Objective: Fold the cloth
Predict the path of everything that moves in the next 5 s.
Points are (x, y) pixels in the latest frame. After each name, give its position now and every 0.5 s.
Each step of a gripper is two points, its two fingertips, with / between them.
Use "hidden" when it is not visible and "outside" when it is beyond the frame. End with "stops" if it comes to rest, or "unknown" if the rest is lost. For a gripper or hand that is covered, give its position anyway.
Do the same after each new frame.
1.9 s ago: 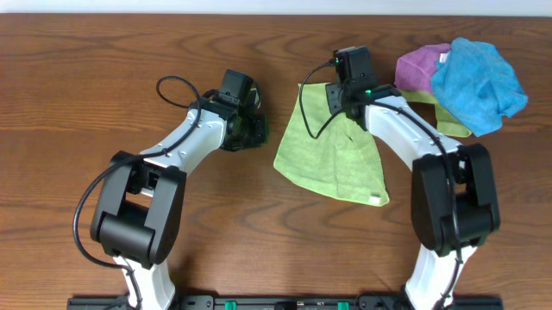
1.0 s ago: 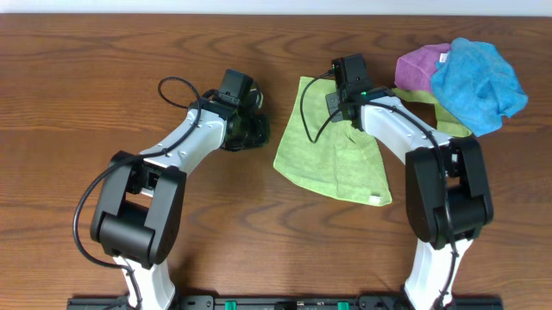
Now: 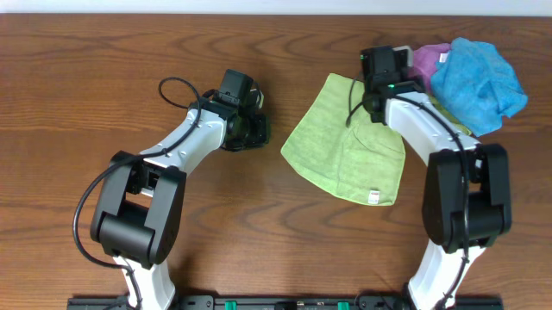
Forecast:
robot's left gripper: (268, 139)/(268, 139) (271, 139)/(272, 139) (275, 141)/(275, 141) (275, 141)/(276, 141) (283, 138)/(284, 138) (302, 154)/(302, 154) (298, 155)/(299, 155) (296, 157)/(297, 157) (292, 160)/(293, 160) (287, 163)/(288, 163) (254, 142)/(266, 140)
robot's right gripper: (406, 93)/(426, 91) (381, 103)/(402, 101) (379, 101)/(398, 101) (378, 105)/(385, 105) (381, 106)/(398, 107) (373, 114)/(394, 115) (366, 113)/(386, 111) (371, 106)/(389, 104) (389, 103)/(389, 103) (399, 103)/(425, 102) (399, 109)/(434, 115)

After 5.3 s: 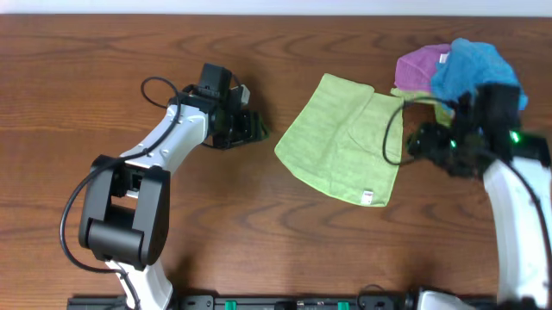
green cloth: (344, 140) (344, 140) (345, 140) (347, 140) (345, 140) (339, 139) (337, 142) (334, 143) (327, 144) (319, 148) (311, 155)
robot's left gripper: (249, 139)/(269, 134) (263, 140)/(283, 137) (273, 147)/(292, 144) (292, 151)/(296, 151) (287, 146)/(288, 146) (277, 153)/(277, 153) (276, 158)/(276, 157) (274, 161)/(275, 161) (263, 160)/(264, 160) (260, 165)/(260, 165) (248, 173)/(249, 172)
robot's right gripper: (406, 142)/(435, 156) (393, 171)/(416, 188) (391, 174)/(413, 190) (390, 175)/(412, 192) (381, 192)/(400, 210) (378, 198)/(388, 217) (378, 189)/(385, 203) (376, 185)/(380, 193) (359, 186)/(365, 196) (357, 196)/(357, 196) (356, 200)/(356, 200)

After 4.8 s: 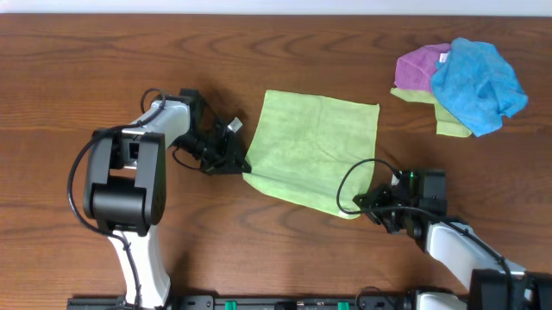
green cloth: (313, 152) (308, 161) (312, 169) (316, 170) (320, 170) (320, 170) (320, 170) (320, 170) (320, 170) (321, 170) (321, 161)
robot's left gripper: (249, 171)/(250, 170) (246, 182)/(246, 182) (237, 176)/(237, 176) (241, 168)/(244, 169) (251, 194)/(251, 194) (266, 210)/(266, 209) (256, 214)/(260, 211) (254, 210)/(275, 196) (268, 208)/(291, 199) (284, 210)/(285, 209) (271, 194)/(271, 194)
robot's right gripper: (356, 200)/(356, 200) (358, 207)/(358, 207) (365, 211)/(365, 211) (377, 191)/(377, 191) stops

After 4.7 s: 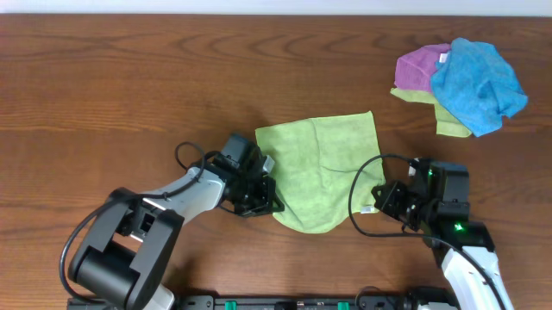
green cloth: (322, 170) (320, 157) (320, 145) (319, 136) (317, 130) (312, 132) stops
robot's left gripper: (284, 208)/(284, 208) (269, 177)/(269, 177) (267, 144)/(267, 144) (262, 132)/(262, 132) (267, 111)/(267, 111) (256, 122)/(256, 121) (244, 124)/(256, 115) (249, 99)/(249, 98) (270, 130)/(270, 130) (266, 136)/(266, 135) (266, 137)/(266, 137)
robot's right gripper: (373, 190)/(373, 190) (377, 183)/(377, 183) (378, 160)/(378, 160) (379, 129)/(379, 129) (373, 119)/(373, 119) (374, 120)/(378, 122) (373, 123)/(382, 126) (377, 118)/(400, 127) (370, 123)/(390, 137) (361, 126)/(378, 142) (355, 122)/(369, 138)

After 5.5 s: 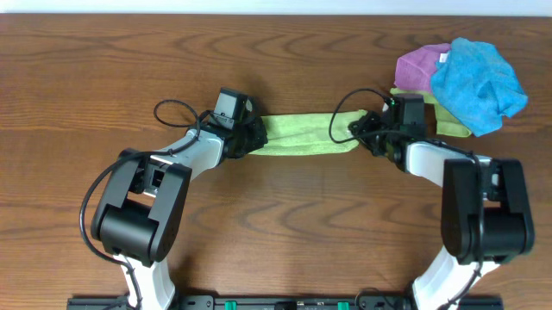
green cloth: (307, 133) (306, 123) (295, 126) (284, 129) (280, 131) (276, 132) (273, 133) stops
robot's left gripper: (265, 138)/(266, 138) (266, 138)/(266, 138) (266, 138)/(266, 138) (266, 138)/(266, 138) (257, 129)/(258, 129) (233, 113)/(234, 113) (222, 113)/(222, 112) (205, 107)/(207, 106) (199, 109)/(209, 104) (187, 107)/(220, 93) (194, 111)/(226, 98)
robot's right gripper: (350, 125)/(350, 125) (347, 102)/(347, 102) (304, 107)/(304, 107) (282, 110)/(282, 110) (280, 111)/(280, 111) (267, 123)/(267, 123) (249, 125)/(261, 127) (237, 134)/(250, 136) (230, 136)/(245, 137) (268, 102)/(286, 104) (295, 111)/(318, 111)

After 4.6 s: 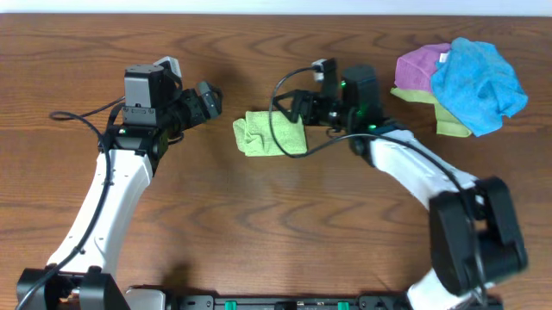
robot's left gripper: (189, 107)/(221, 93) (195, 112)/(226, 99) (187, 109)/(219, 95) (176, 107)/(206, 91) (176, 107)/(207, 92) (176, 107)/(207, 92) (171, 108)/(202, 92) (167, 123)/(196, 106) (172, 140)/(202, 122) (198, 163)/(226, 147) (215, 170)/(238, 152)
robot's right gripper: (277, 101)/(296, 103) (287, 116)/(310, 114) (247, 142)/(269, 139) (233, 148)/(255, 144) (226, 154)/(246, 150) (227, 156)/(248, 151) (233, 144)/(258, 138) (298, 135)/(331, 127) (363, 181)/(404, 172) (368, 218)/(407, 213) (368, 218)/(407, 216)

